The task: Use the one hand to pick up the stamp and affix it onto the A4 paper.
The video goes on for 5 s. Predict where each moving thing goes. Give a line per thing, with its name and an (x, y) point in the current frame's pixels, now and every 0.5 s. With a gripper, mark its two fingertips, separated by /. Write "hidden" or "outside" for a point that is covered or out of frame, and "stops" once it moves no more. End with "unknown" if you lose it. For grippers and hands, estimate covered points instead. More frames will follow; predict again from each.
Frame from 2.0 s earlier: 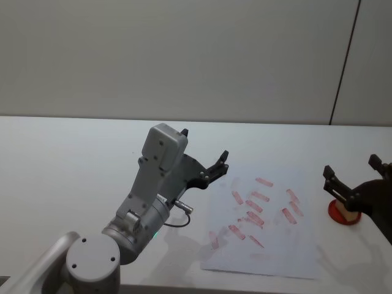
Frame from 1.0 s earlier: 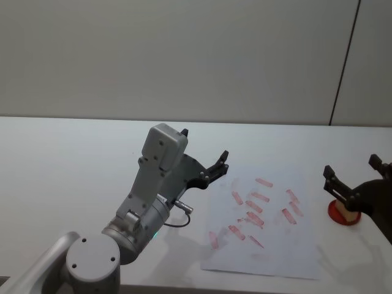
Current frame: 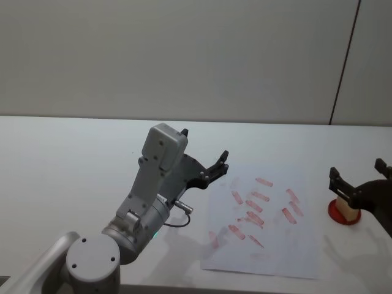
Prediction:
wooden block stamp: (347, 208) (347, 208) (347, 208) (347, 208) (347, 208) (347, 208) (347, 208) (349, 208) (351, 206) (351, 199) (352, 196)
robot's right gripper: (331, 171)/(374, 162) (335, 177)/(377, 170) (336, 184)/(376, 179) (335, 192)/(374, 189) (332, 199)/(370, 196) (329, 202)/(366, 200) (332, 203)/(360, 201) (340, 202)/(352, 202) (342, 202)/(350, 202) (344, 193)/(352, 192) (343, 190)/(352, 189)

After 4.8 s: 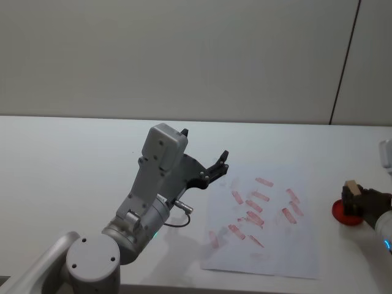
wooden block stamp: (352, 194) (351, 198) (352, 203) (353, 206) (354, 208) (354, 206) (352, 190) (338, 176) (318, 171) (306, 168) (302, 167)
robot's right gripper: (344, 189)/(353, 188) (342, 193)/(351, 192) (344, 198)/(352, 196) (345, 202)/(353, 201) (346, 203)/(354, 202) (346, 202)/(354, 200) (343, 186)/(352, 184) (329, 171)/(337, 170) (310, 168)/(318, 167) (298, 165)/(305, 163) (295, 165)/(302, 163)

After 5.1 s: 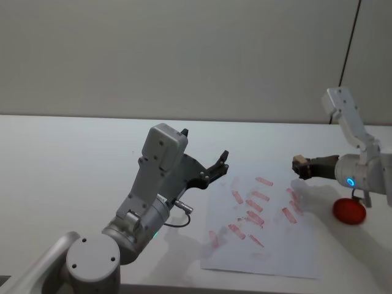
wooden block stamp: (301, 167) (298, 166) (295, 165) (296, 169) (295, 174) (296, 175) (297, 178) (297, 180) (297, 183) (296, 186) (294, 190)
white A4 paper with red marks: (259, 219) (259, 219) (259, 219) (259, 219) (259, 219) (259, 219) (259, 219) (259, 220) (258, 221) (257, 223) (256, 227)
robot's right gripper: (294, 164)/(301, 162) (289, 161)/(296, 159) (288, 163)/(294, 161) (288, 168)/(295, 165) (287, 172)/(294, 169) (287, 173)/(294, 171) (289, 176)/(295, 174) (289, 178)/(296, 176) (289, 182)/(296, 179) (289, 187)/(295, 185) (287, 194)/(294, 192)

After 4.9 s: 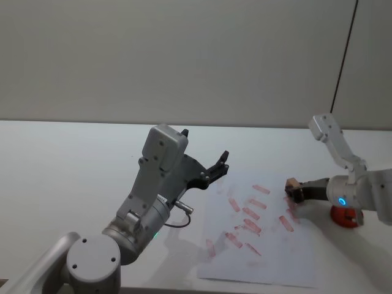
wooden block stamp: (295, 190) (293, 189) (292, 168) (292, 146) (312, 148) (332, 163) (342, 179) (352, 192) (358, 200) stops
robot's right gripper: (287, 193)/(294, 191) (286, 192)/(292, 190) (281, 174)/(288, 172) (284, 145)/(291, 143) (305, 148)/(312, 145) (324, 162)/(331, 160) (334, 178)/(341, 176) (344, 192)/(351, 190) (351, 200)/(358, 197) stops

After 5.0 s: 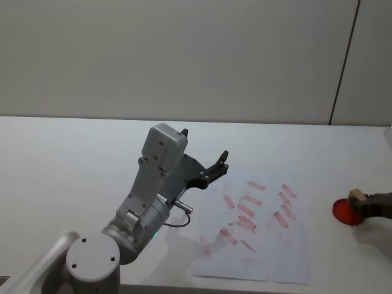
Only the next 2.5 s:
robot's right gripper: (350, 201)/(358, 199) (345, 201)/(360, 197) (338, 204)/(367, 194) (324, 193)/(354, 180) (307, 178)/(335, 161) (303, 171)/(330, 153)

